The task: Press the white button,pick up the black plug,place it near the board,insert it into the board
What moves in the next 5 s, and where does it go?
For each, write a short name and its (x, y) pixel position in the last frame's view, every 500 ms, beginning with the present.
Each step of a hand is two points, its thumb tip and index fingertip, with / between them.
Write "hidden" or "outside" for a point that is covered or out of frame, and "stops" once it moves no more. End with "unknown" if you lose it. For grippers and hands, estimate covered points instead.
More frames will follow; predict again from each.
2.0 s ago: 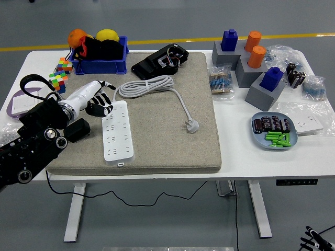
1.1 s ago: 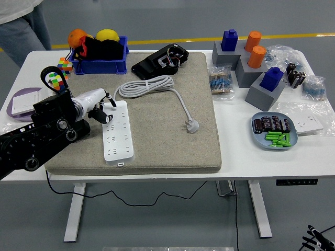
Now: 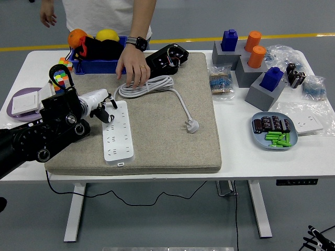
black plug adapter: (77, 130) (77, 130) (77, 130) (77, 130) (77, 130) (77, 130) (77, 130) (77, 130) (78, 131) (79, 131) (84, 126)
left robot hand: (113, 117)/(116, 108) (111, 117)/(115, 107) (111, 117)/(115, 108) (116, 109)/(119, 100) (109, 98)/(112, 88) (89, 107)/(90, 91) (75, 125)/(75, 110) (72, 135)/(74, 122) (75, 138)/(75, 124) (78, 138)/(76, 124) (83, 133)/(82, 119)
human hand on the left: (56, 17)/(54, 25) (80, 11)/(78, 18) (70, 19)/(69, 26) (73, 22)/(72, 27) (75, 23)/(73, 28) (75, 24)/(73, 28) (75, 24)/(74, 28) (76, 24)/(75, 29) (77, 26)/(75, 30) stops
human hand on the right: (118, 78)/(128, 86) (115, 97)/(129, 110) stops

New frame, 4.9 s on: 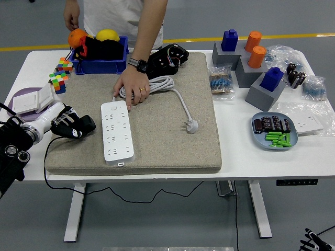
black plug adapter: (82, 127) (94, 123) (103, 123) (103, 122) (103, 124) (100, 125) (102, 125) (104, 125) stops
left robot hand: (81, 134)/(79, 120) (91, 130)/(91, 114) (100, 130)/(101, 114) (100, 129)/(101, 113) (101, 132)/(102, 115) (98, 132)/(100, 116) (99, 133)/(101, 116) (102, 133)/(105, 116) (104, 134)/(109, 116) (107, 132)/(111, 115) (105, 130)/(110, 114)
human hand on the left: (78, 26)/(76, 30) (78, 26)/(76, 30) (77, 26)/(75, 30) (76, 25)/(74, 30) (75, 25)/(73, 30) (73, 21)/(71, 26) (71, 20)/(69, 26) (74, 21)/(72, 26) (75, 23)/(73, 28) stops
human hand on the right: (115, 96)/(129, 110) (114, 96)/(129, 110) (113, 96)/(129, 110) (114, 97)/(130, 111) (114, 97)/(130, 111) (108, 101)/(131, 115) stops

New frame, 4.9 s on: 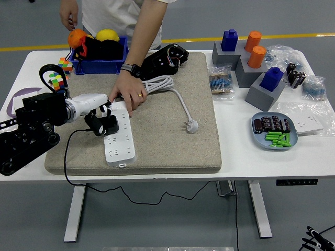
left robot hand: (104, 132)/(109, 116) (108, 123)/(113, 106) (93, 103)/(91, 84) (61, 90)/(56, 75) (52, 95)/(41, 76) (48, 98)/(30, 76) (49, 98)/(31, 75) (50, 98)/(32, 75) (53, 99)/(37, 77) (56, 101)/(40, 79) (57, 102)/(42, 80)
right robot hand: (308, 227)/(306, 233) (307, 227)/(306, 233) (307, 229)/(305, 235) (305, 232)/(304, 237) stops
human hand on the right: (110, 102)/(131, 116) (110, 102)/(131, 116) (109, 101)/(131, 115) (122, 54)/(140, 61) (77, 1)/(84, 3) outside outside outside outside outside outside

